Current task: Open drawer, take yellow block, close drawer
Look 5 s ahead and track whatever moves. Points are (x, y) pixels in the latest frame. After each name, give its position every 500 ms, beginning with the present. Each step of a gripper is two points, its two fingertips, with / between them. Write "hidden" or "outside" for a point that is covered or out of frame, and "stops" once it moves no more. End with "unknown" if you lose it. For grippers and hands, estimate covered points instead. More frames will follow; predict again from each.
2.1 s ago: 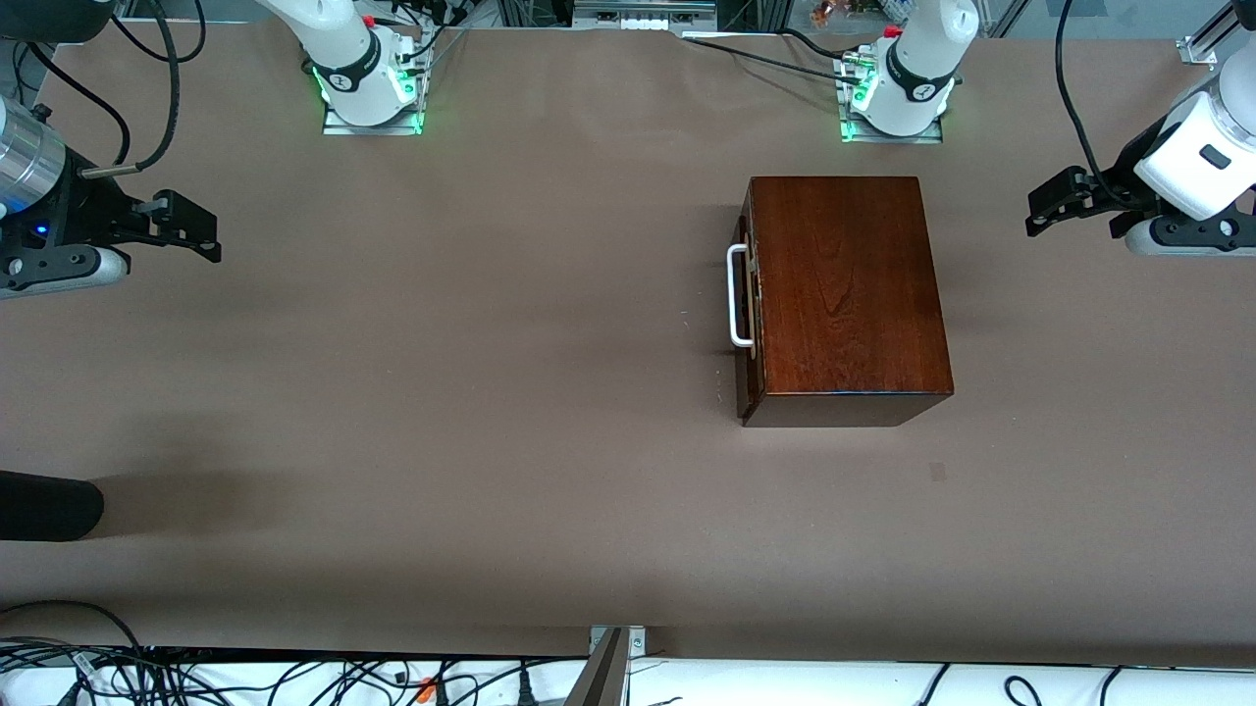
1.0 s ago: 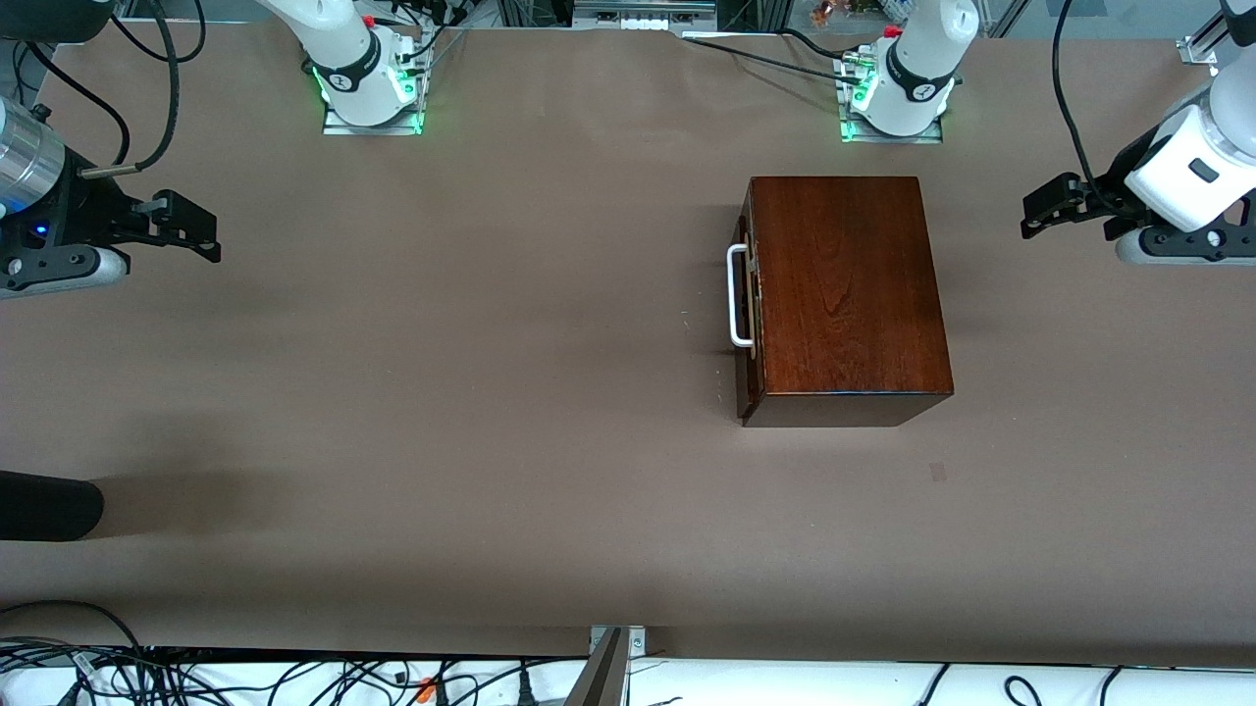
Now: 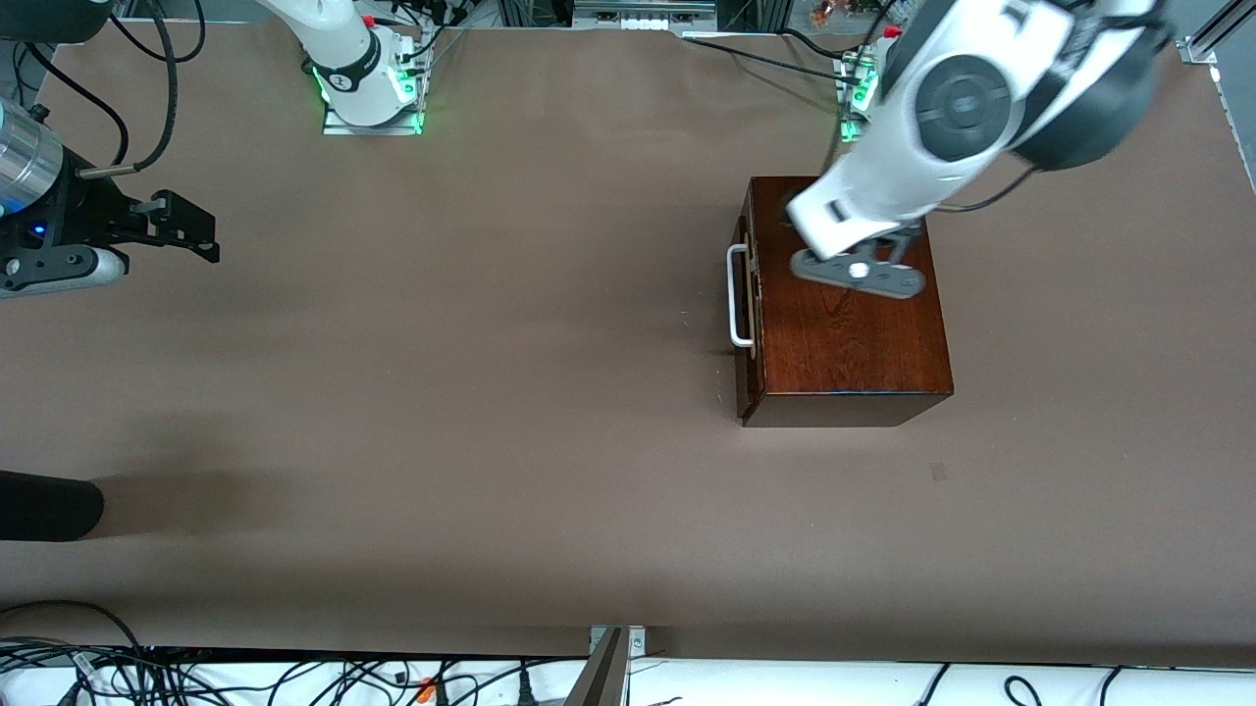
wooden drawer with white handle: (816, 296) (816, 296) (816, 296) (816, 296) (816, 296) (816, 296) (808, 296) (796, 296) (782, 296) (765, 296) (754, 296)
yellow block: hidden hidden hidden hidden hidden hidden hidden hidden (743, 267) (727, 267) (717, 267)
robot's left gripper: (794, 229)/(862, 243) (701, 245)/(763, 254) (685, 284)/(743, 289) (686, 286)/(742, 289) (690, 290)/(746, 292) (685, 292)/(740, 292) (681, 291)/(734, 291) (665, 295)/(719, 292) (635, 292)/(689, 286) (621, 292)/(676, 286) (610, 291)/(664, 285)

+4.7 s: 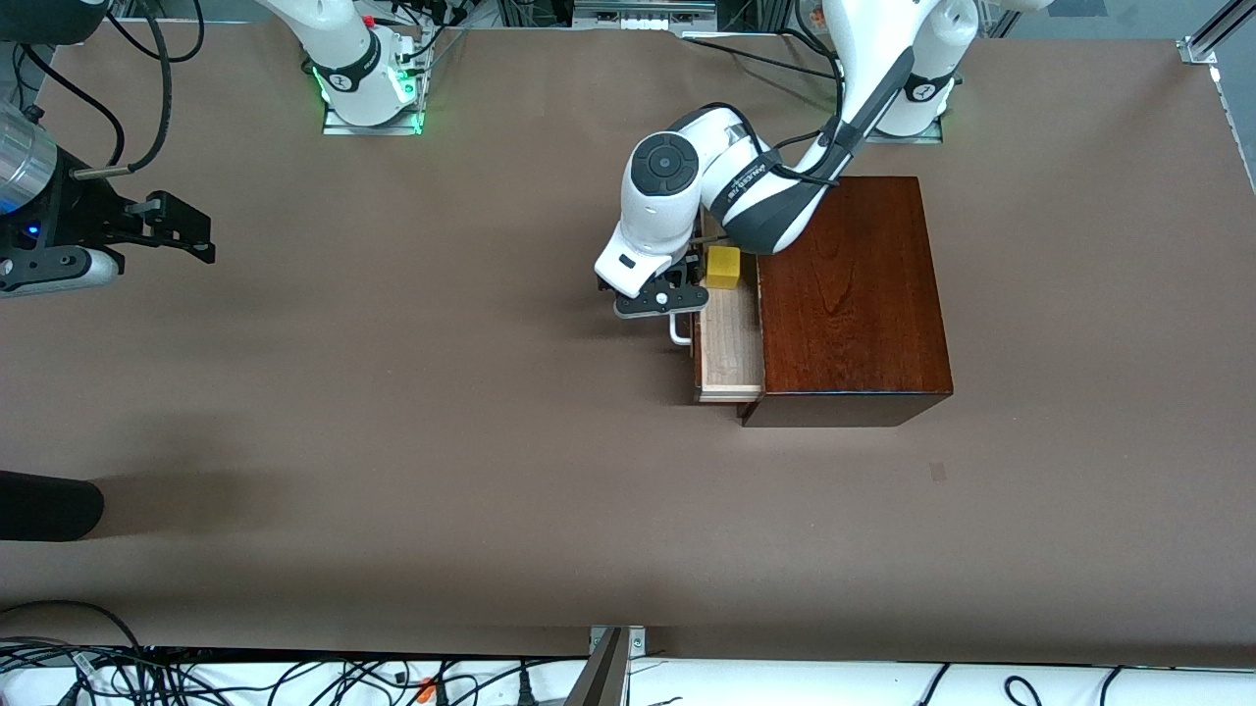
robot's left gripper: (620, 292)/(674, 286) (610, 290)/(664, 284) (617, 276)/(673, 269) (701, 262)/(770, 259) (898, 273)/(978, 274) (1056, 260)/(1137, 263) (1048, 242)/(1128, 246) stops
robot's right gripper: (126, 266)/(208, 256) (126, 266)/(208, 256) (126, 266)/(208, 256) (127, 266)/(209, 256) (173, 266)/(251, 250) (325, 242)/(398, 206) (513, 203)/(569, 149) (643, 215)/(671, 163) (696, 249)/(705, 200) (712, 267)/(716, 219) (714, 278)/(717, 231)

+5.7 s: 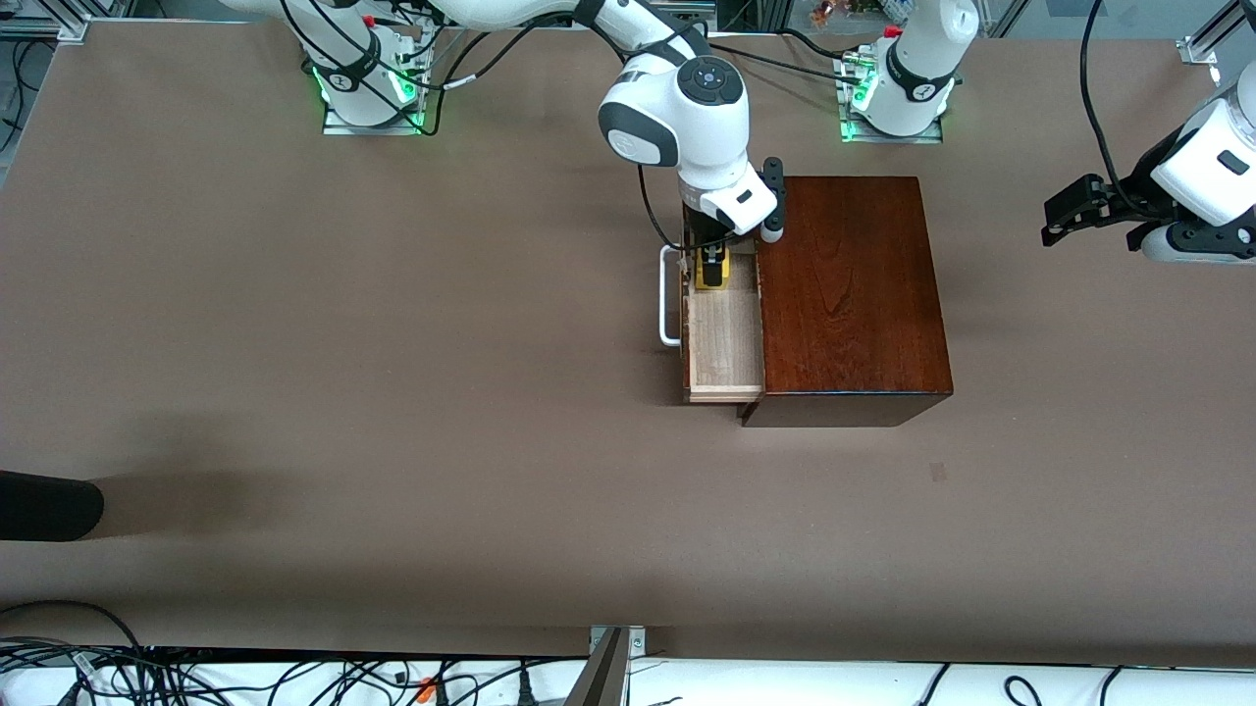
yellow block: (712, 267) (710, 256) (663, 265) (530, 298) (367, 334) (273, 368) (297, 385) (323, 386) (340, 384) stops
robot's left gripper: (1048, 238)/(1127, 241) (1048, 238)/(1127, 241) (1048, 238)/(1127, 241) (1048, 236)/(1127, 239) (1037, 234)/(1116, 238) (871, 206)/(937, 238) (705, 200)/(751, 251) (629, 225)/(646, 283) (637, 244)/(638, 297) (654, 258)/(652, 310) (666, 257)/(665, 310)
robot's right gripper: (714, 283)/(715, 242) (714, 278)/(716, 250) (686, 268)/(695, 238) (501, 319)/(531, 285) (290, 342)/(331, 314) (241, 375)/(279, 358) (276, 393)/(309, 380) (307, 392)/(338, 385) (326, 391)/(355, 389) (331, 391)/(360, 388) (301, 398)/(354, 393)

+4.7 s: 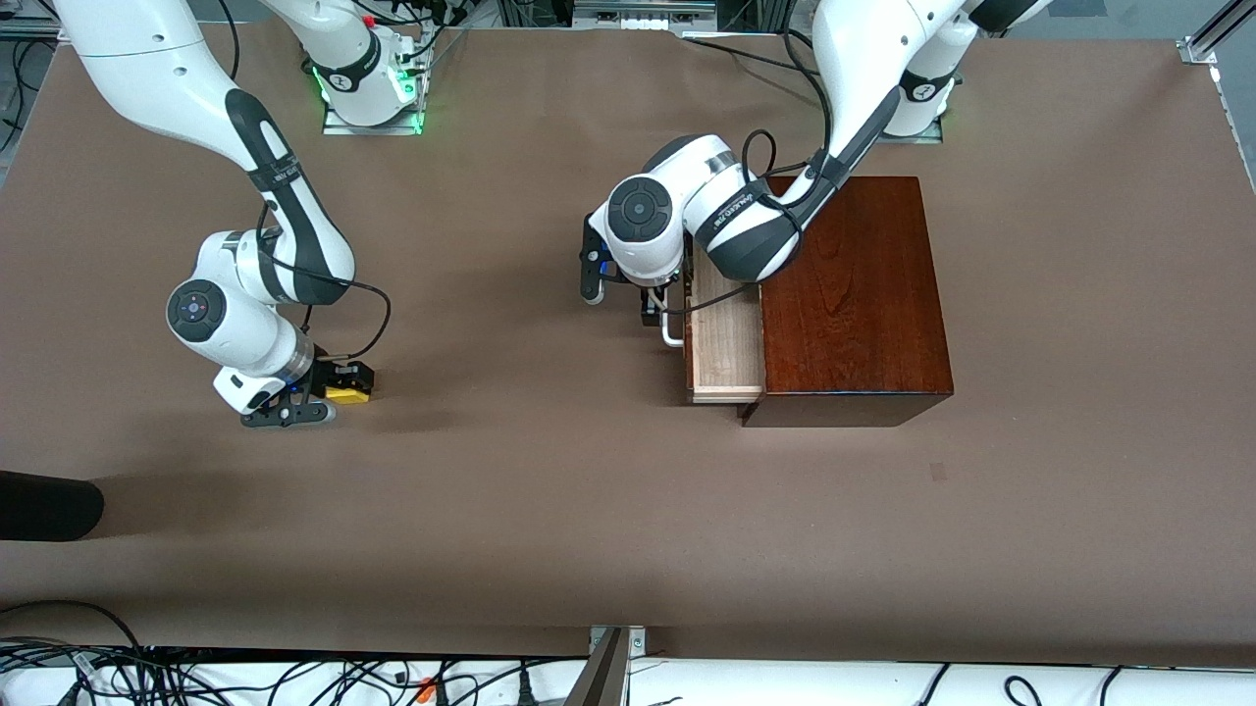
wooden drawer with white handle: (752, 296) (776, 296) (797, 296) (805, 296) stops
robot's left gripper: (658, 259)/(656, 311) (679, 259)/(679, 312) (705, 271)/(707, 325) (706, 272)/(709, 326) (709, 273)/(712, 328) (713, 273)/(717, 327) (707, 271)/(715, 327) (795, 250)/(834, 308) (954, 245)/(1019, 295) (1028, 250)/(1112, 260) (1052, 251)/(1132, 254)
robot's right gripper: (322, 393)/(364, 390) (270, 385)/(328, 379) (181, 309)/(253, 301) (135, 232)/(217, 222) (136, 237)/(216, 228) (138, 244)/(218, 235) stops

